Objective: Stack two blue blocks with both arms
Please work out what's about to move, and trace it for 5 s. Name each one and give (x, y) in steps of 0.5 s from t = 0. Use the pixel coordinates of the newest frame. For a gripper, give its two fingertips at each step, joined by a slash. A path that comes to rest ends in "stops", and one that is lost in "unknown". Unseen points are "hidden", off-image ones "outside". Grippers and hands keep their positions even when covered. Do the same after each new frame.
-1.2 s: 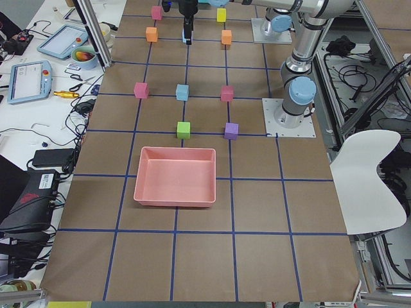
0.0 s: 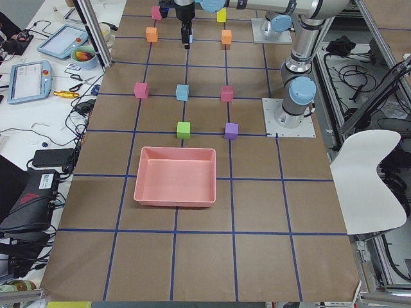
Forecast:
light blue block: (182, 92) (182, 92) (182, 92) (182, 92) (182, 92) (182, 92) (182, 92) (181, 91) (178, 89) (178, 83) (178, 78)
robot's left gripper: (187, 50)/(189, 37) (180, 73)/(182, 60) (181, 89)/(183, 77) (183, 95)/(184, 83) (182, 98)/(184, 87) (182, 98)/(183, 90) (181, 97)/(183, 90) (181, 96)/(182, 90) (178, 94)/(180, 87) (177, 89)/(178, 82) (178, 80)/(180, 74)
robot's right gripper: outside outside (183, 17)/(184, 8) (183, 30)/(184, 22) (184, 38)/(185, 30) (186, 40)/(187, 33) (183, 40)/(184, 35) (187, 52)/(188, 47) (191, 61)/(192, 55) (195, 64)/(196, 59) (197, 66)/(197, 60)

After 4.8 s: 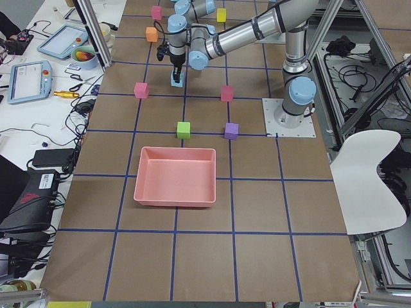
light blue block: (177, 79) (179, 76) (181, 73) (182, 70) (187, 66) (192, 60) (197, 55) stops
robot's left gripper: (177, 84)/(179, 78) (179, 78)/(181, 71) (181, 77)/(182, 70) (182, 76)/(184, 69) (188, 65)/(189, 59) (195, 57)/(196, 51) (197, 58)/(197, 52) (197, 60)/(198, 52) (193, 54)/(194, 43) (183, 52)/(185, 40) (186, 48)/(189, 35)
robot's right gripper: (197, 65)/(197, 60) (197, 66)/(198, 61) (197, 66)/(198, 57) (189, 45)/(191, 36) (185, 14)/(188, 6) outside outside outside outside outside outside

